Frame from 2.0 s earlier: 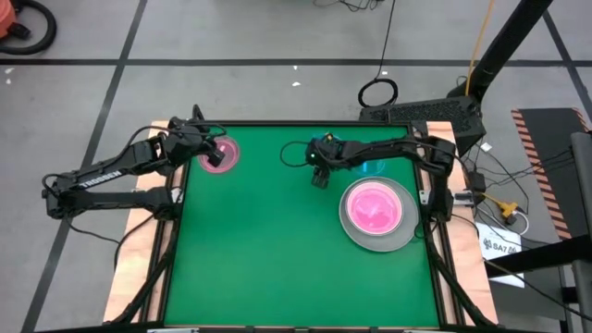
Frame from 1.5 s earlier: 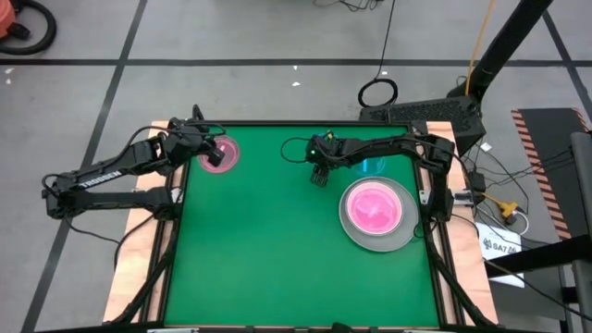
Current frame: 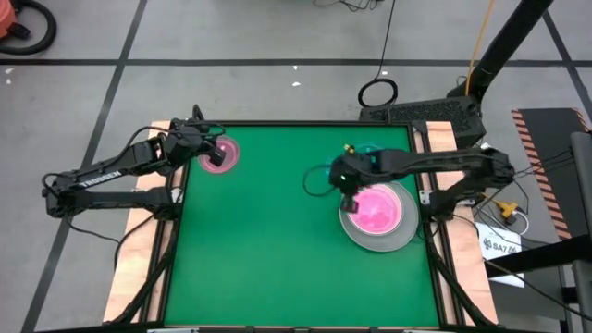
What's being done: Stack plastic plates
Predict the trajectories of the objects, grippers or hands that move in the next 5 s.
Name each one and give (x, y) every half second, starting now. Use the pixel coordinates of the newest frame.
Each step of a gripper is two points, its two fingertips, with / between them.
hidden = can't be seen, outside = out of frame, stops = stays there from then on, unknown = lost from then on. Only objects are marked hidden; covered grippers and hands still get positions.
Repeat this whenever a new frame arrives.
translucent blue plate: (343, 171) (370, 192) (372, 197) (372, 200) (372, 202) stops
robot's left gripper: (211, 128)/(218, 134) (212, 129)/(220, 134) (214, 126)/(221, 132) (215, 124)/(222, 130) (223, 131)/(230, 137) (234, 174)/(239, 180) (230, 169)/(236, 175) (228, 159)/(234, 164) (233, 161)/(239, 166) (233, 156)/(239, 161) (232, 156)/(238, 161)
robot's right gripper: (337, 186)/(337, 186) (367, 211)/(367, 211) (371, 215)/(371, 215) (370, 222)/(372, 217) (347, 207)/(349, 197) (332, 163)/(334, 153) (332, 161)/(334, 152) (334, 155)/(336, 146) stops

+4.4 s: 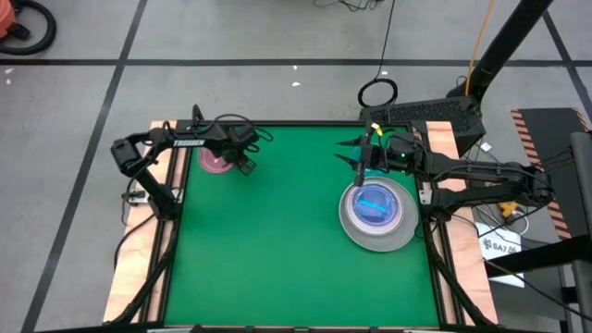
translucent pink plate: (218, 154) (218, 154) (220, 155) (223, 157) (242, 163) (266, 172) (280, 182) (287, 185) stops
robot's left gripper: (233, 156)/(239, 161) (232, 156)/(238, 160) (233, 160)/(238, 164) (237, 164)/(238, 164) (247, 176)/(247, 176) (265, 187)/(265, 187) (271, 199)/(271, 199) (277, 202)/(277, 202) stops
robot's right gripper: (334, 153)/(336, 144) (334, 153)/(336, 144) (334, 153)/(336, 144) (334, 153)/(336, 144) (334, 153)/(336, 144) (323, 165)/(324, 156) (301, 190)/(300, 181) (296, 196)/(294, 187) (296, 198)/(294, 190) (296, 200)/(294, 193) (296, 198)/(295, 197)

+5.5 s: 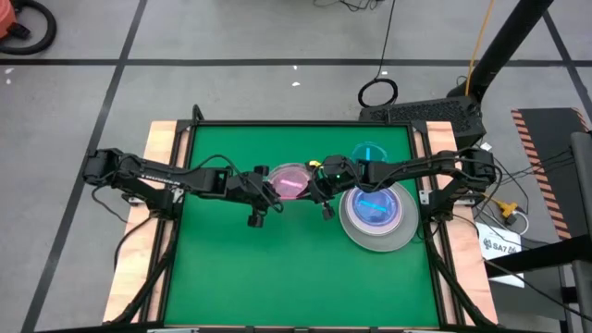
translucent pink plate: (290, 181) (298, 172) (338, 177) (364, 195) (368, 197) (370, 200) (372, 203) stops
robot's left gripper: (280, 198)/(279, 203) (278, 186)/(277, 195) (272, 169)/(272, 178) (260, 155)/(261, 164) (257, 156)/(258, 165) (257, 156)/(258, 165) (257, 156)/(258, 165) (258, 156)/(259, 165) (260, 154)/(260, 163) (260, 142)/(261, 152) (259, 135)/(260, 144)
robot's right gripper: (296, 197)/(296, 197) (301, 190)/(301, 190) (336, 189)/(336, 189) (361, 202)/(361, 202) (363, 206)/(363, 205) (361, 210)/(362, 207) (359, 211)/(363, 204) (348, 193)/(354, 187) (343, 165)/(350, 161) (367, 154)/(374, 152) (379, 150)/(387, 149)

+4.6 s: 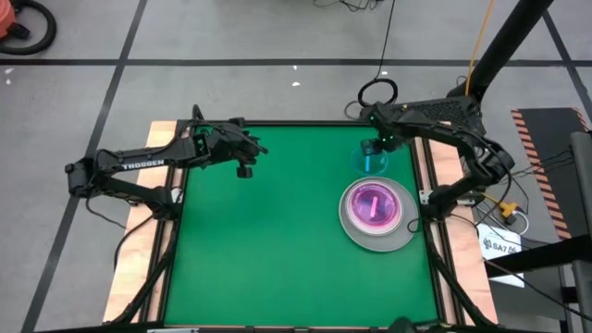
translucent blue plate: (369, 159) (369, 159) (367, 159) (360, 159) (355, 156) (338, 148) (339, 192) (369, 204) stops
robot's left gripper: (260, 139)/(261, 149) (259, 135)/(260, 145) (258, 136)/(260, 145) (258, 136)/(260, 145) (258, 136)/(260, 145) (259, 136)/(260, 145) (258, 136)/(260, 145) (256, 139)/(258, 148) (256, 140)/(258, 149) (249, 162)/(252, 170) (254, 194)/(255, 204)
robot's right gripper: (374, 151)/(382, 149) (379, 150)/(387, 149) (380, 153)/(387, 151) (369, 151)/(375, 149) (371, 150)/(372, 150) (353, 140)/(353, 140) (344, 172)/(344, 172) (382, 185)/(382, 185) (383, 184)/(385, 181) (378, 184)/(381, 180) (370, 228)/(371, 225)

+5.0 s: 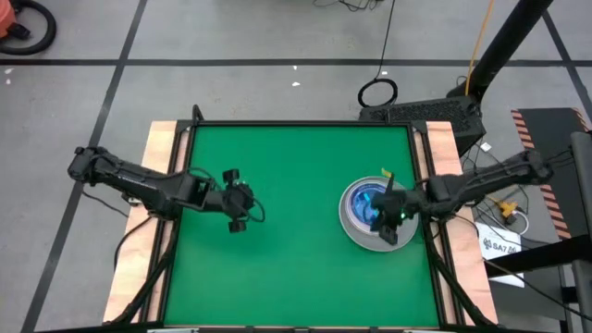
robot's left gripper: (254, 194)/(255, 204) (254, 206)/(254, 216) (233, 194)/(233, 204) (227, 195)/(226, 205) (236, 207)/(234, 216) (238, 207)/(235, 216) (239, 197)/(238, 205) stops
robot's right gripper: (370, 228)/(371, 225) (369, 262)/(369, 260) (346, 233)/(346, 233) (364, 203)/(364, 203) (375, 198)/(375, 198) (371, 188)/(371, 188) (371, 181)/(371, 181) stops

